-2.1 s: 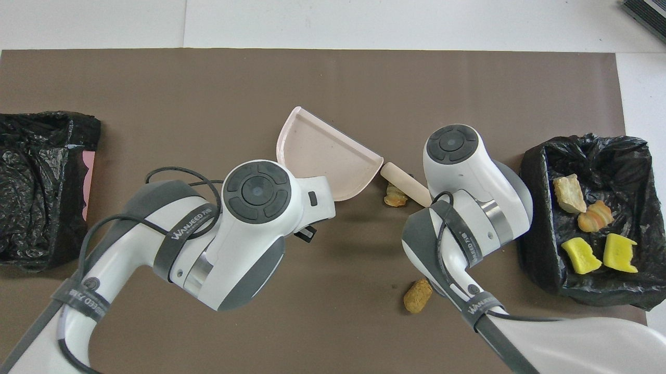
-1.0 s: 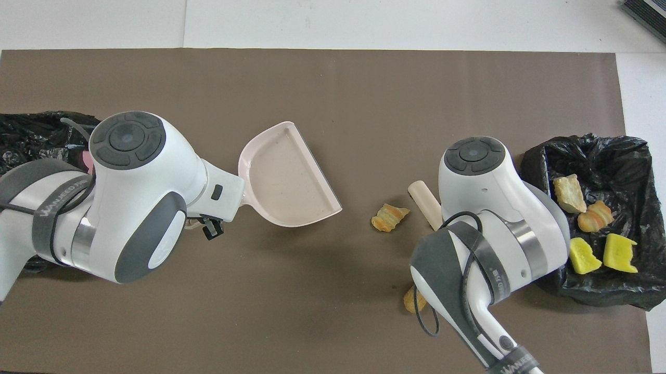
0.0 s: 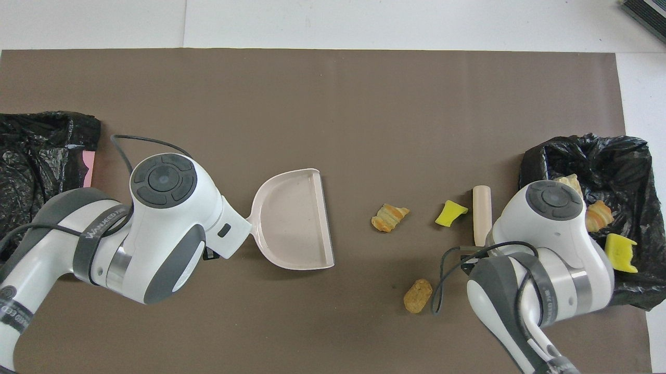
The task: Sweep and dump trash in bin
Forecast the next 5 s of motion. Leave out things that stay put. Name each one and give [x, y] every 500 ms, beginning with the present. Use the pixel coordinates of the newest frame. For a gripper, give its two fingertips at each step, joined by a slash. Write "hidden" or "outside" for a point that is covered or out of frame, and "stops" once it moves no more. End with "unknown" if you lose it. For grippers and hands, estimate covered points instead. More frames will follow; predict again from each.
beige dustpan: [279, 221] [281, 230] [282, 230] [283, 231] [283, 231] [283, 231] [289, 240] [296, 251] [298, 253] [299, 246] [299, 223]
beige hand brush: [482, 245] [399, 251] [356, 260] [353, 273] [392, 286] hidden [419, 326] [383, 301] [350, 284] [351, 285] [380, 282]
striped croissant piece: [389, 217] [360, 224] [314, 236] [286, 244] [286, 244] [286, 245] [291, 253] [298, 263] [297, 264] [295, 256] [296, 235]
yellow sponge piece: [451, 213] [382, 225] [336, 230] [311, 236] [317, 242] [317, 243] [322, 253] [326, 265] [321, 272] [321, 268] [338, 240]
brown nugget: [417, 296] hidden hidden hidden hidden hidden [409, 289] [373, 269] [332, 254] [315, 242] [296, 203]
robot's left gripper: [221, 243]/[219, 230] [225, 251]/[223, 238] [226, 252]/[223, 238] [226, 252]/[224, 238] [226, 251]/[224, 238] [226, 251]/[224, 237] [234, 259]/[233, 245] [240, 268]/[239, 254] [240, 269]/[238, 255] [243, 269]/[238, 256] [251, 266]/[243, 254]
robot's right gripper: [452, 280]/[441, 279] [386, 275]/[376, 275] [332, 290]/[322, 290] [360, 309]/[348, 309] [401, 340]/[390, 336] [422, 371]/[412, 364] [400, 354]/[390, 347] [372, 316]/[362, 312] [341, 323]/[330, 323] [353, 322]/[342, 322] [395, 320]/[383, 321]

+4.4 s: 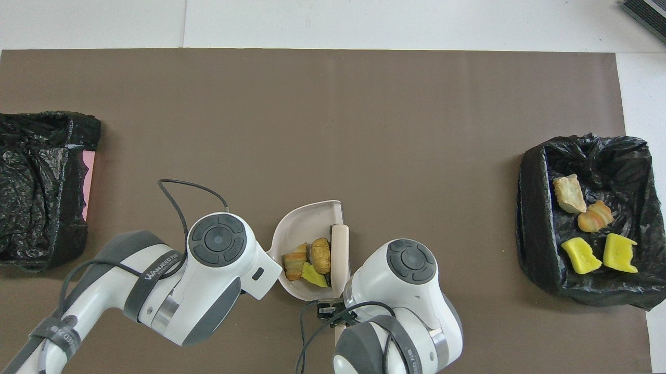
beige dustpan: [298, 252] [301, 229] [296, 209] [232, 170] [162, 143] [97, 140] [44, 143] [2, 158] [1, 170] [0, 195] [0, 210]
beige hand brush: [340, 287] [378, 282] [385, 284] [355, 298] [321, 309] [294, 313] stops
striped croissant piece: [295, 262] [297, 240] [294, 222] [235, 181] [172, 152] [109, 148] [62, 148] hidden hidden hidden hidden
yellow sponge piece: [314, 275] [339, 249] [335, 218] [275, 161] [208, 116] [146, 103] [84, 111] [0, 159] [0, 173] hidden [18, 195]
brown nugget: [321, 256] [301, 208] [285, 192] [217, 153] [145, 126] [78, 122] [31, 121] hidden hidden hidden [2, 154]
robot's left gripper: [241, 269]/[237, 255] [249, 268]/[243, 256] [255, 256]/[245, 247] [227, 218]/[214, 214] [156, 213]/[139, 213] [78, 219]/[58, 220] outside outside outside outside outside
robot's right gripper: [337, 324]/[326, 325] [390, 321]/[378, 322] [398, 324]/[386, 326] [376, 338]/[364, 340] [329, 351]/[317, 352] [300, 348]/[289, 349] [301, 346]/[282, 347] [324, 326]/[281, 327] [384, 268]/[338, 273] [464, 221]/[418, 221] [558, 188]/[509, 192]

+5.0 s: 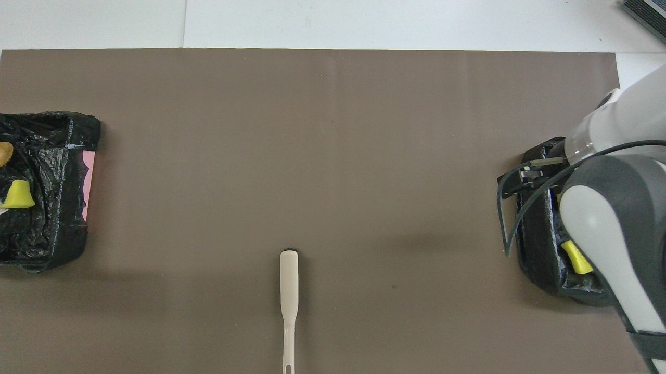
beige dustpan: [0, 210] hidden [0, 185] [15, 157] [101, 150] [178, 146] [239, 149] [298, 155] [316, 158] [317, 162] [317, 164]
brown nugget: [2, 154] [0, 136] [0, 136] hidden hidden hidden hidden [0, 136] stops
robot's left gripper: outside outside outside outside [70, 218]/[50, 213] [194, 212]/[176, 210] [296, 209]/[282, 208] [315, 212]/[301, 211] [314, 213]/[301, 211] [314, 217]/[300, 216] [319, 215]/[302, 213]
robot's right gripper: [559, 188]/[510, 191] [597, 181]/[547, 184] [620, 179]/[566, 183] [628, 187]/[573, 190] stops

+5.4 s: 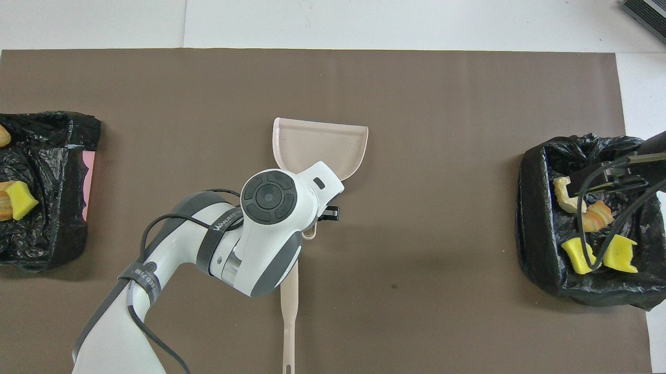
robot's left gripper: [324, 207]/[286, 205] [261, 178]/[219, 184] [195, 176]/[151, 189] [165, 180]/[119, 192] [115, 169]/[66, 182] [73, 162]/[13, 173] [42, 192]/outside [39, 194]/outside [45, 196]/outside stops

